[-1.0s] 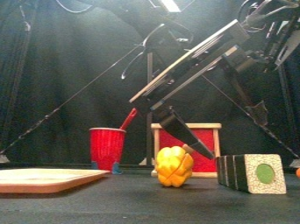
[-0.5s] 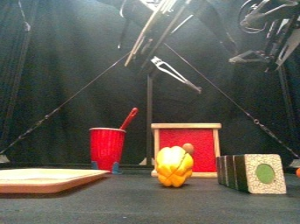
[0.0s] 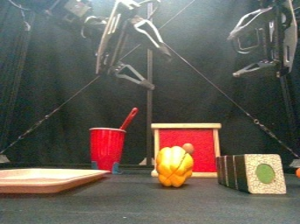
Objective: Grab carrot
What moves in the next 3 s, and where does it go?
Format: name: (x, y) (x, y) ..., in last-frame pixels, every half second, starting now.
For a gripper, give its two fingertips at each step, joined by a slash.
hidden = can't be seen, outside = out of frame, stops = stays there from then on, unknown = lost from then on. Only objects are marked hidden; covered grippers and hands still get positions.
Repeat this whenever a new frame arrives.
left gripper: (154, 88)/(171, 59) (110, 76)/(115, 51) (100, 73)/(104, 48) (98, 77)/(101, 52) (96, 78)/(100, 54) stops
right gripper: (233, 75)/(228, 39) (265, 94)/(244, 72) (298, 127)/(285, 119) (298, 149)/(295, 145) (298, 161)/(298, 158) (298, 170)/(298, 169) (298, 173)/(298, 173)

